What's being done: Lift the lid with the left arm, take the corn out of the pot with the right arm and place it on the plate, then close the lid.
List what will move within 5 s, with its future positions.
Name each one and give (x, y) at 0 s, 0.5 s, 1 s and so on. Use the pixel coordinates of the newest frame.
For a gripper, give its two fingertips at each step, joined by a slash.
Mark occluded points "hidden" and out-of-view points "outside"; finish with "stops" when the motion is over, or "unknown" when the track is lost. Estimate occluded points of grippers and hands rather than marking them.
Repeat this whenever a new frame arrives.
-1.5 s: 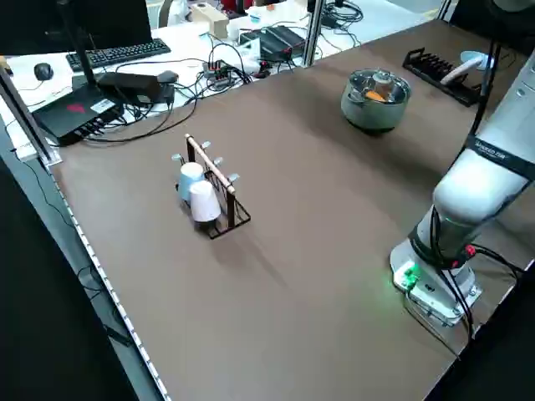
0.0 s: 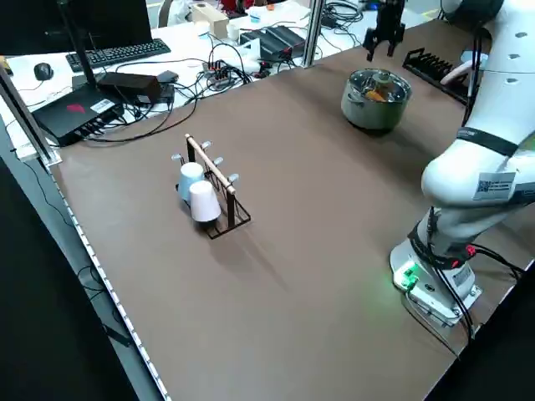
glass pot lid: (380, 85) (380, 85) (380, 85) (380, 85) (375, 80) (357, 61) (339, 46) (314, 53) (290, 60) stops
left gripper: (369, 61)/(390, 56) (373, 68)/(390, 64) (376, 75)/(391, 72) (378, 78)/(389, 76) (374, 72)/(382, 71) (355, 53)/(364, 51) (336, 37)/(345, 35) (311, 43)/(322, 41) (285, 48)/(298, 47) stops

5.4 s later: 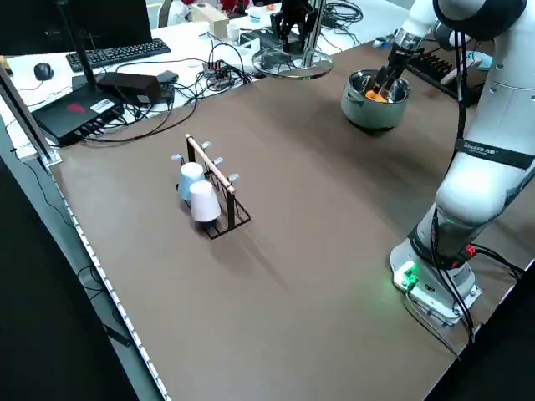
glass pot lid: (293, 62) (293, 62) (293, 62) (294, 61) (296, 61) (316, 65) (343, 70) (370, 75) (377, 79) (380, 82) (381, 83)
orange-yellow corn cob: (377, 98) (377, 98) (378, 94) (380, 88) (382, 83) (396, 61) (416, 34) (436, 7) (455, 23) (471, 45) (474, 51)
left gripper: (287, 51)/(300, 49) (287, 51)/(300, 49) (287, 51)/(301, 49) (289, 50)/(302, 49) (290, 50)/(303, 49) (311, 55)/(323, 53) (339, 61)/(349, 59) (367, 66)/(376, 65) (375, 71)/(384, 69) (378, 74)/(386, 72) (379, 75)/(388, 73)
right gripper: (374, 93)/(385, 90) (376, 99)/(384, 95) (377, 98)/(384, 93) (377, 93)/(385, 86) (378, 87)/(385, 80) outside outside outside outside (468, 50)/(475, 43) (471, 55)/(478, 48)

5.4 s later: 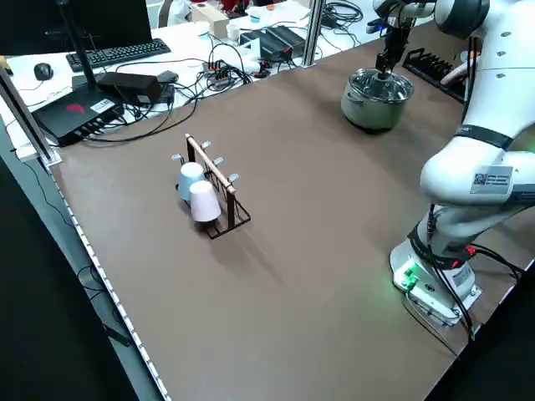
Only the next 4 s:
left gripper: (380, 76)/(389, 74) (368, 56)/(382, 53) (357, 35)/(374, 31) (349, 22)/(369, 17) outside outside outside outside outside
right gripper: (474, 59)/(481, 53) (474, 59)/(483, 52) (473, 59)/(485, 51) (475, 54)/(489, 46) (482, 41)/(497, 35) outside outside outside outside

